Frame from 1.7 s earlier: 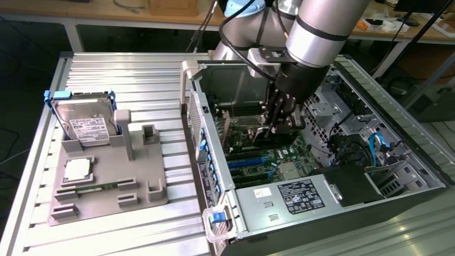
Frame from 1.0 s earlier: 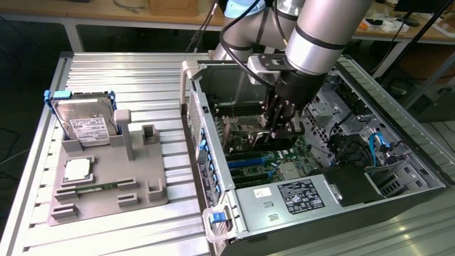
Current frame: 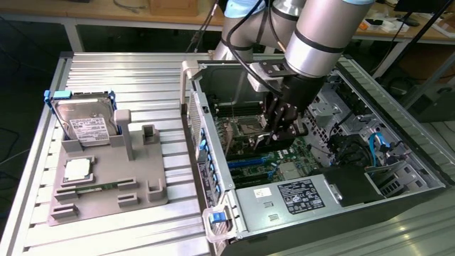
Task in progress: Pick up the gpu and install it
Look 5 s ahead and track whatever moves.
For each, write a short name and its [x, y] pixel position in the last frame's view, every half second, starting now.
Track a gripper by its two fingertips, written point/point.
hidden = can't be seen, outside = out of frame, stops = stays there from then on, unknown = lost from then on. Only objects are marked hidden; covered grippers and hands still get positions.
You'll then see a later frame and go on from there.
black graphics card: [266, 142] [265, 143] [264, 145] [262, 145] [260, 146] [258, 147] [257, 147] [256, 148] stops
gripper: [268, 134]/[271, 140] [267, 136]/[271, 142] [265, 137]/[269, 143] [264, 138]/[267, 144] [263, 138]/[266, 145] [262, 140]/[266, 146] [261, 140]/[264, 147] stops

